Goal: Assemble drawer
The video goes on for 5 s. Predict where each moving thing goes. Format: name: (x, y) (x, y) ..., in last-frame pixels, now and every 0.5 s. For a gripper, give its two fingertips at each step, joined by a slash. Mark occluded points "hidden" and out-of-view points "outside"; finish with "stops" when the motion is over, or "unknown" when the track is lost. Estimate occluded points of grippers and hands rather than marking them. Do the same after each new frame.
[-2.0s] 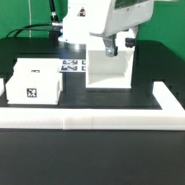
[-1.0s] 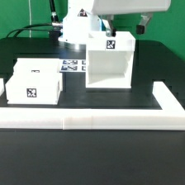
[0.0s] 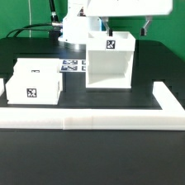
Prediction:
white drawer housing: (110, 60) (111, 60) (110, 60) (109, 63) (109, 70) (112, 77) (115, 78) (117, 74) (125, 72) (126, 71) (127, 71)
gripper: (113, 36)/(140, 35) (118, 43)/(143, 43) (129, 43)/(130, 43) (129, 43)/(130, 43) (129, 48)/(130, 48) (135, 58)/(137, 58) (139, 59)/(141, 59) (145, 56)/(146, 56) (146, 53)/(148, 53) (145, 56)/(146, 55) (145, 56)/(146, 55)

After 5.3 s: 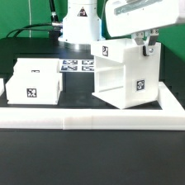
white drawer housing: (127, 71) (133, 71) (137, 74) (140, 77) (143, 81) stops
gripper: (145, 55)/(147, 55) (148, 55)/(149, 55) (149, 58)/(150, 58) (155, 65)/(156, 65) (157, 69)/(158, 69) (155, 67)/(161, 68) (153, 65)/(166, 67) (141, 48)/(160, 47) (124, 43)/(157, 42) (105, 45)/(139, 40) (66, 52)/(99, 49)

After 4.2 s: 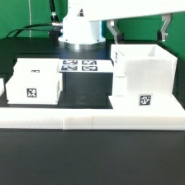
white drawer tray with knob: (34, 88) (34, 88) (34, 88) (34, 88) (34, 88) (34, 88) (34, 88) (34, 88) (33, 88) (35, 87) (42, 85)
gripper: (123, 43)/(158, 41) (82, 47)/(116, 43) (66, 52)/(99, 49) (52, 64)/(82, 63) (43, 78)/(73, 77) (43, 82)/(72, 82) (44, 89)/(72, 89) (48, 89)/(65, 89) (56, 89)/(58, 89) (56, 89)/(58, 89) (62, 77)/(64, 77)

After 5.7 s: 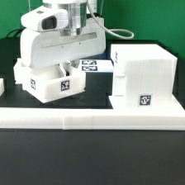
white drawer tray with knob: (53, 82) (61, 86) (69, 89) (74, 89) (76, 88) (80, 91) (88, 95) (93, 96) (94, 96) (92, 96) (92, 96)
gripper: (66, 79)/(68, 78) (64, 81)/(65, 81) (66, 84)/(67, 83) (67, 85)/(67, 84) (71, 86)/(71, 85) (75, 87)/(75, 86) (77, 88)/(77, 87) (79, 91)/(79, 91) (82, 91)/(82, 90) stops

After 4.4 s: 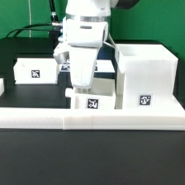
white drawer tray with knob: (92, 96) (91, 96) (92, 95) (91, 96) (93, 96) (95, 96) (97, 97) (98, 98) (98, 97) (98, 96) (99, 95)

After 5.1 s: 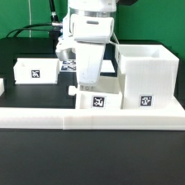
white drawer tray with knob: (99, 94) (101, 95) (102, 97) (102, 97) (103, 98) (106, 98) (111, 97) (110, 98) (109, 99) stops
gripper: (86, 90)/(86, 89) (88, 91)/(88, 91) (88, 92)/(88, 91) (89, 93)/(89, 92) (91, 94)/(91, 93) (90, 94)/(90, 94) (98, 95)/(98, 94) (96, 95)/(96, 94) (98, 94)/(98, 84) (86, 76)/(87, 66) (72, 80)/(72, 69)

